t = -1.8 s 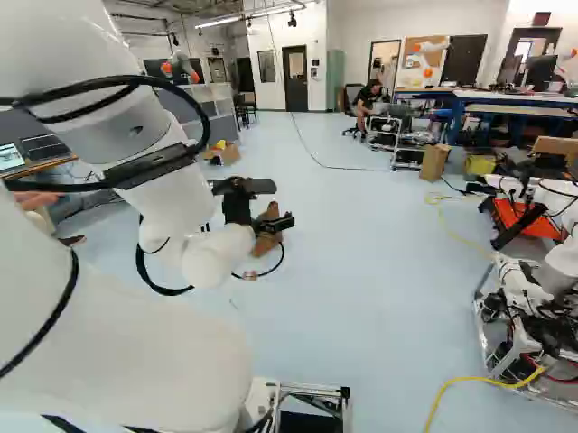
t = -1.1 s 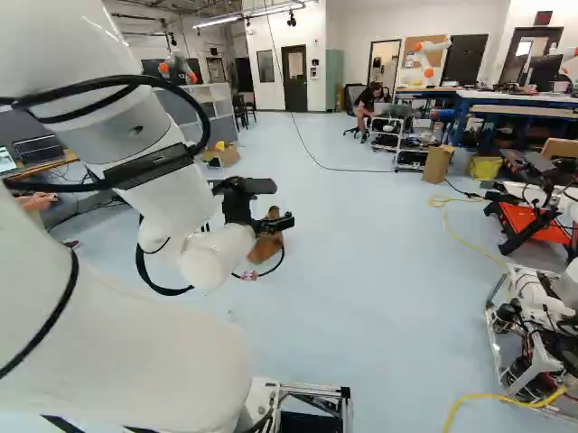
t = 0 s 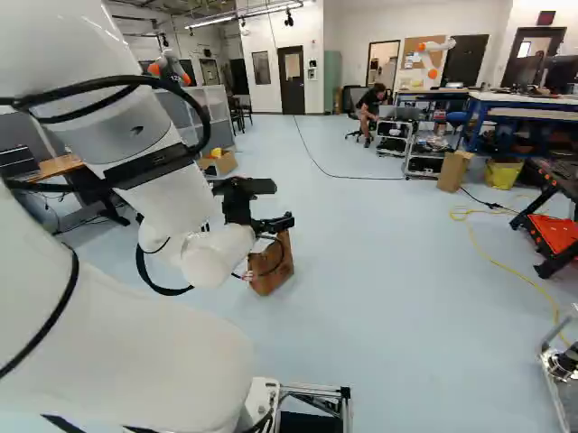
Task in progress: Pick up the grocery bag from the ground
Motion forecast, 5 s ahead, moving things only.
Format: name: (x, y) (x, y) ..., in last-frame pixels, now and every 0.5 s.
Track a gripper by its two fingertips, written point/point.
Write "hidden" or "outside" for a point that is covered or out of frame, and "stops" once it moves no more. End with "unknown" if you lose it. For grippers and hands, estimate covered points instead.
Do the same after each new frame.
brown paper grocery bag: (271, 264) (285, 283) (293, 305) (292, 332) stops
robot's right gripper: (250, 214)/(290, 215) (250, 214)/(290, 215) (250, 214)/(290, 215) (250, 214)/(290, 215) (251, 212)/(290, 212) (256, 221)/(292, 222) (262, 236)/(296, 238) (266, 261)/(297, 268) (276, 273)/(305, 284) (288, 284)/(315, 297) (290, 295)/(316, 308)

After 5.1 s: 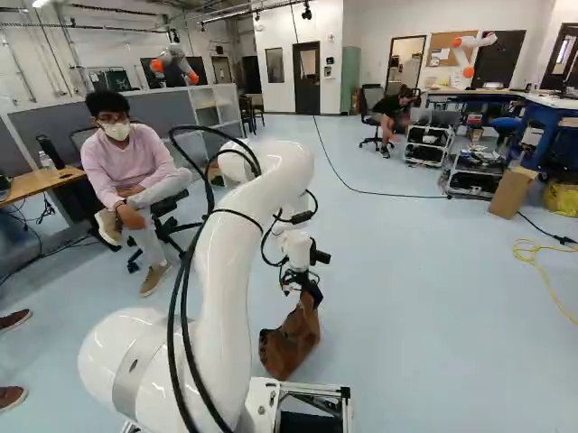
brown paper grocery bag: (292, 335) (292, 335) (292, 336) (293, 337) (295, 335) (295, 327) (296, 316) (299, 304) (299, 293) (299, 281) (298, 267)
robot's right gripper: (290, 296)/(316, 309) (291, 305)/(316, 319) (292, 313)/(316, 326) (296, 317)/(311, 326) (303, 320)/(304, 321) (303, 311)/(303, 312) (303, 301)/(304, 301) (306, 287)/(307, 287) (306, 277)/(307, 277) (306, 267)/(307, 267) (305, 255)/(306, 255)

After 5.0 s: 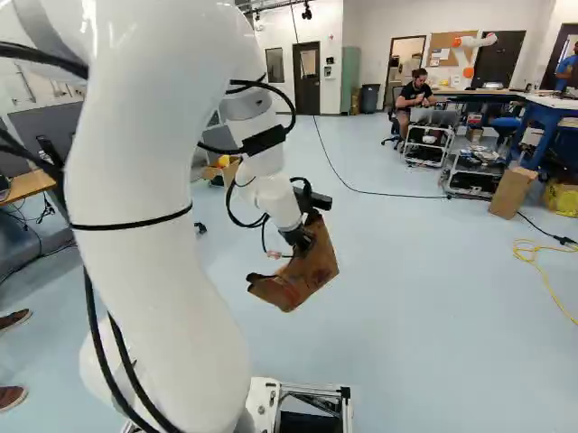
brown paper grocery bag: (298, 267) (298, 253) (298, 240) (298, 233) (299, 234) (301, 235) (301, 235) (301, 234) (300, 233) (293, 230) (286, 228)
robot's right gripper: (305, 255)/(306, 255) (305, 241)/(306, 242) (305, 226)/(306, 227) (304, 220)/(305, 221) (304, 220)/(305, 221) (304, 220)/(305, 221) (304, 220)/(305, 221) (303, 220)/(305, 220) (301, 219)/(302, 219) (294, 217)/(295, 217) (284, 215)/(285, 215)

